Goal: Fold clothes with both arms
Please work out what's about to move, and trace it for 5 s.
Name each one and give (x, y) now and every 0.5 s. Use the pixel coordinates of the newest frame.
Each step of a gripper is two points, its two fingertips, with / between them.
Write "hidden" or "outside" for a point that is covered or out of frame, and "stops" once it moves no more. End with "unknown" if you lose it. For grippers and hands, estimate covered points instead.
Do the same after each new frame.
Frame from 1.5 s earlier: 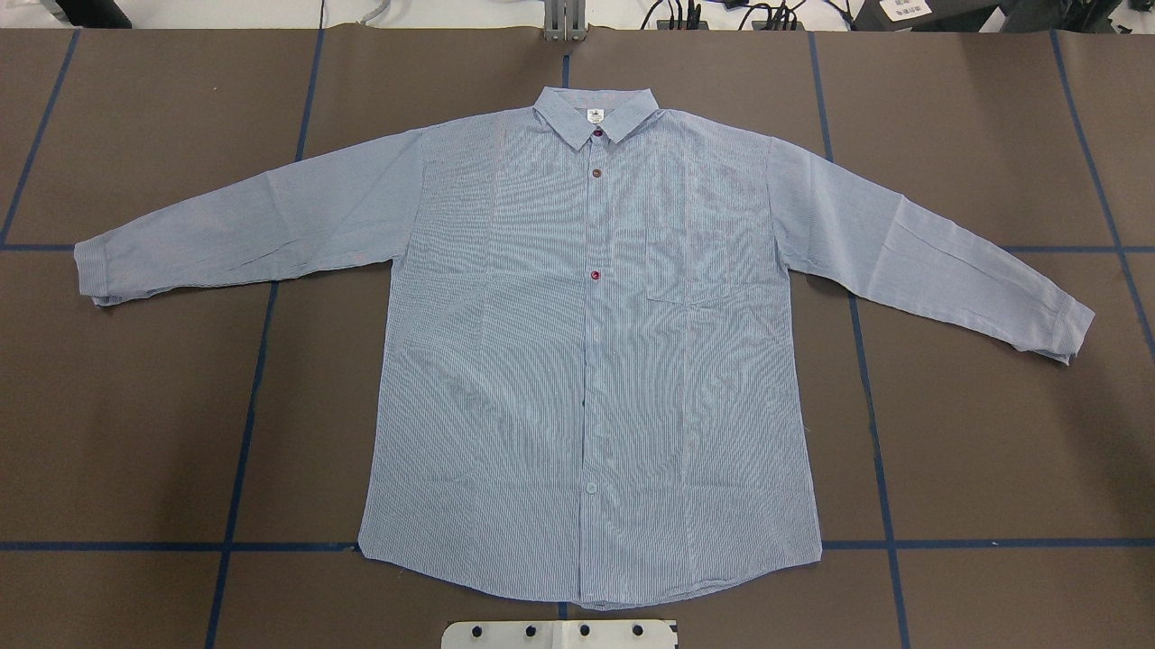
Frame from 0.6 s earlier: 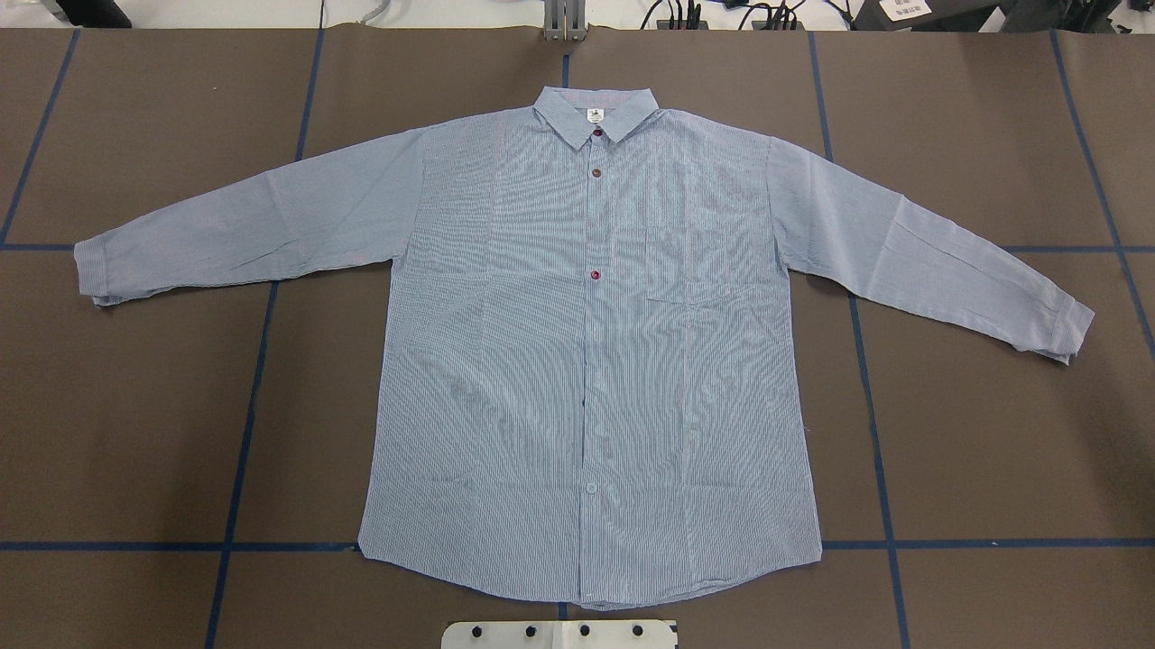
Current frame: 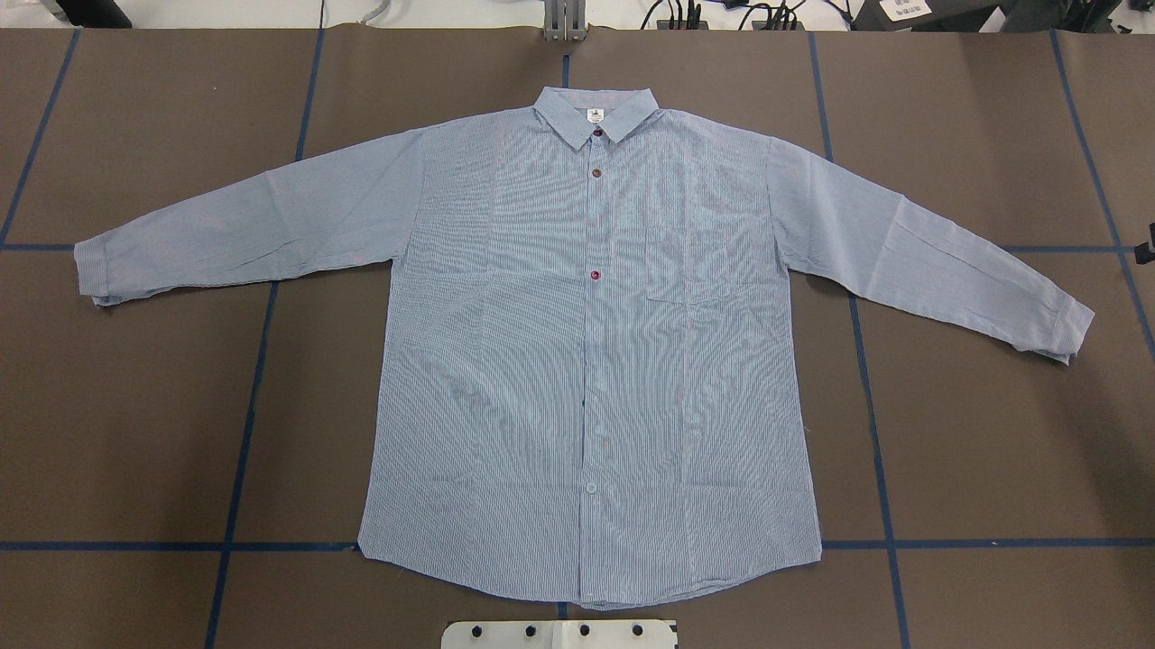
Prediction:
light blue striped shirt: (588, 335) (588, 335) (588, 335) (588, 335) (588, 335) (588, 335) (587, 335) (581, 335) (573, 337) (564, 340) (556, 343)
robot's right gripper: (1143, 258)/outside (1079, 281)/(1144, 307) (1054, 314)/(1114, 338) (1048, 330)/(1102, 352) (1045, 333)/(1091, 352) (1046, 338)/(1080, 353) (1055, 344)/(1055, 344) (1004, 298)/(1004, 298) (834, 210)/(834, 210) (669, 173)/(669, 173) (568, 174)/(569, 175)

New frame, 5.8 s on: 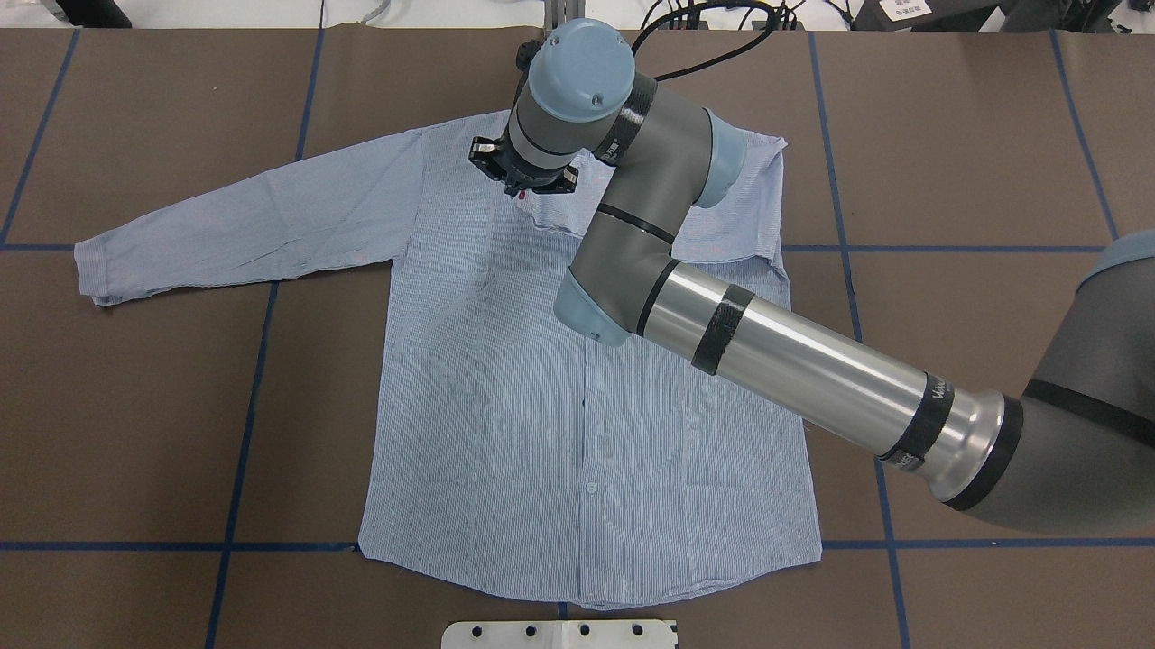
robot's left gripper: outside outside outside outside (26, 224)/(78, 225) (66, 268)/(108, 265) (72, 279)/(105, 277) (79, 282)/(101, 280) (83, 278)/(94, 277) (143, 222)/(144, 222) (334, 171)/(334, 171)
robot's right gripper: (510, 188)/(510, 188) (501, 191)/(504, 192) (467, 180)/(508, 196) (507, 163)/(567, 196) (576, 155)/(634, 188) (598, 147)/(655, 181) (605, 148)/(661, 182) (617, 142)/(672, 176) (627, 135)/(683, 170) (687, 116)/(742, 153) (836, 117)/(894, 145)

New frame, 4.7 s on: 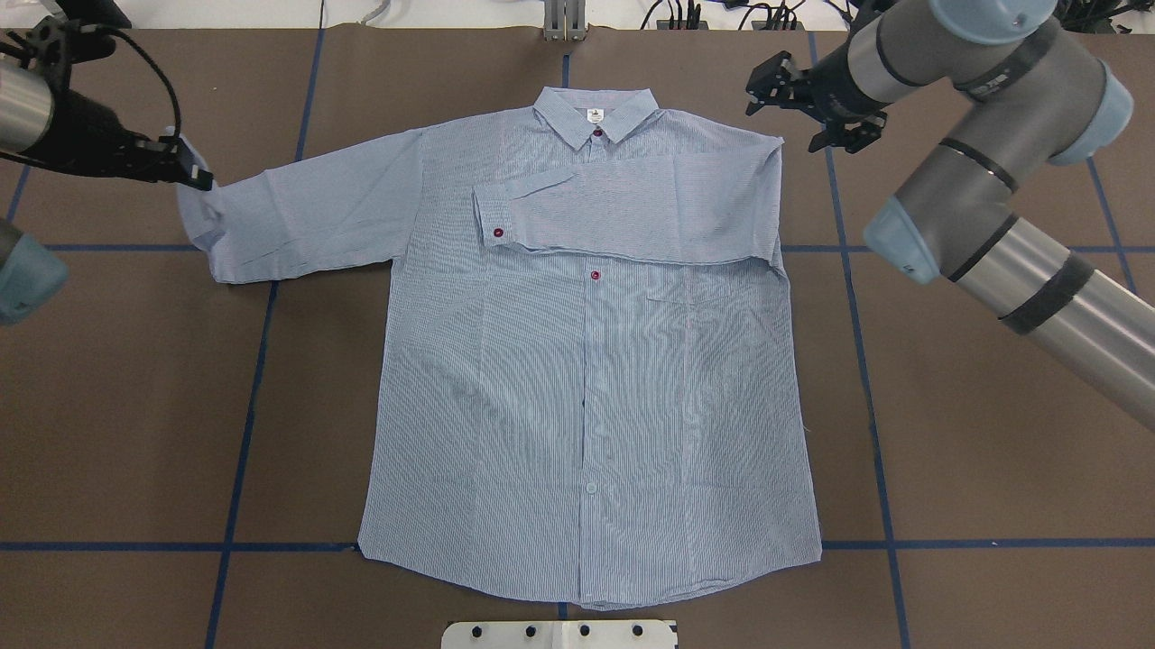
light blue striped shirt: (561, 344) (578, 349) (589, 353) stops
robot's left gripper: (210, 187)/(210, 187) (424, 176)/(424, 176) (586, 187)/(586, 187) (642, 188)/(642, 188) (660, 202)/(660, 202) (683, 213)/(684, 213) (700, 217)/(719, 213) (682, 221)/(753, 202) (571, 258)/(642, 248) (429, 275)/(499, 284) (347, 305)/(410, 317)
robot's right gripper: (746, 111)/(802, 145) (901, 126)/(960, 150) (953, 130)/(1012, 151) (954, 129)/(1014, 150) (953, 126)/(1013, 147) (953, 126)/(1013, 147) (954, 125)/(1014, 146) (955, 124)/(1015, 146) (947, 157)/(1005, 190) (859, 262)/(910, 308) (813, 390)/(858, 448)

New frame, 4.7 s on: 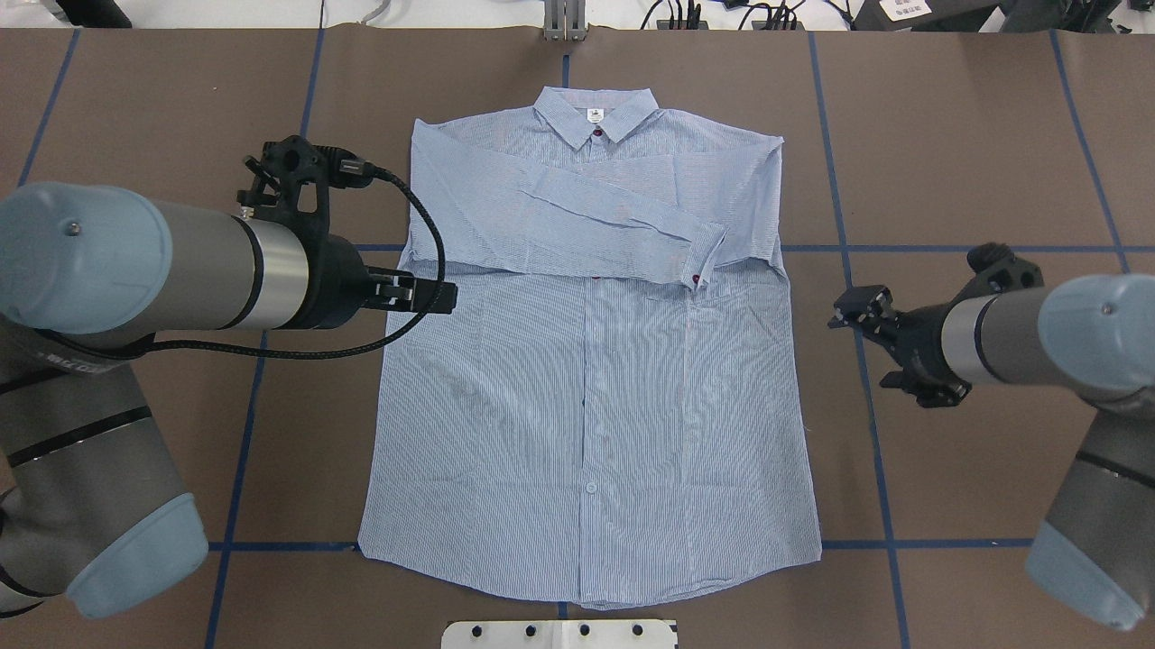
robot's left gripper: (387, 285)/(455, 297) (328, 310)/(392, 322) (312, 308)/(376, 318) (311, 308)/(375, 318) (312, 309)/(377, 319) (316, 311)/(381, 319) (311, 316)/(378, 320) (288, 333)/(355, 333) (271, 347)/(338, 347) (261, 409)/(326, 405) (299, 513)/(363, 498)
robot's right gripper: (836, 318)/(884, 370) (805, 440)/(848, 497) (782, 502)/(824, 557) (780, 514)/(820, 566) (785, 521)/(821, 565) (801, 546)/(809, 555) (811, 555)/(812, 556) (819, 556)/(820, 557) (822, 556)/(823, 557) (830, 557)/(831, 558) (835, 558)/(836, 559)

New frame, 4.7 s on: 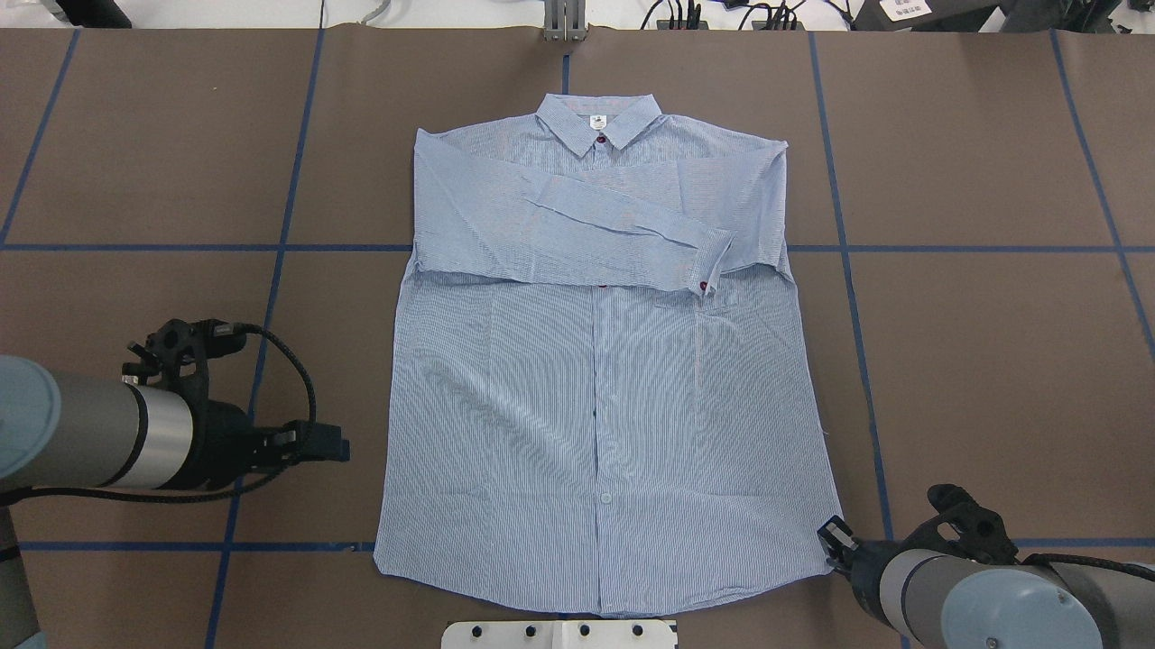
light blue striped shirt: (603, 366) (603, 366) (603, 366) (603, 366) (603, 366) (603, 366) (603, 366) (603, 366) (603, 366) (605, 359) (606, 320)
robot's left gripper: (279, 456)/(344, 446) (314, 540)/(377, 524) (341, 579)/(399, 563) (350, 579)/(400, 566) (368, 574)/(412, 563) (373, 564)/(409, 554) (374, 558)/(404, 550) (388, 553)/(388, 553) (380, 543)/(380, 543) (378, 502)/(378, 502) (391, 378)/(392, 378)
robot's right gripper: (833, 557)/(834, 559) (835, 558)/(836, 559) (835, 557)/(836, 559) (835, 557)/(836, 558) (835, 556)/(836, 557) (835, 556)/(836, 557) (836, 555)/(837, 557) (835, 556)/(836, 557) (830, 556)/(832, 557) (840, 542)/(841, 543) (831, 458)/(832, 459)

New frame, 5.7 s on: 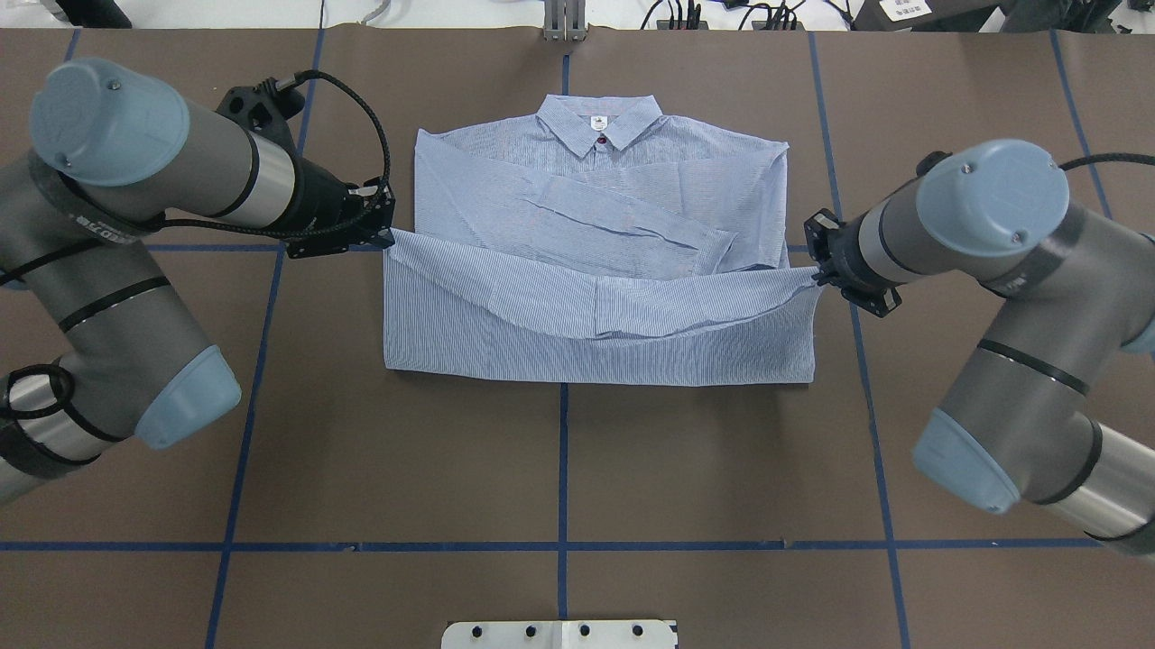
light blue striped shirt: (601, 251) (599, 242) (601, 232) (601, 227) (605, 221) stops
robot's left gripper: (389, 241)/(390, 241) (396, 201)/(396, 201) (407, 179)/(408, 178) (424, 162)/(424, 162) (427, 155)/(427, 155) (417, 149)/(418, 148) (393, 137)/(414, 128) (390, 134)/(412, 124) (385, 145)/(406, 135) stops
robot's right gripper: (820, 282)/(821, 283) (799, 207)/(800, 208) (802, 169)/(802, 170) (788, 152)/(789, 153) (791, 147)/(791, 147) (788, 141)/(790, 143) (772, 108)/(804, 132) (769, 117)/(816, 157) (775, 218)/(822, 262) (780, 258)/(820, 303) (780, 267)/(812, 307)

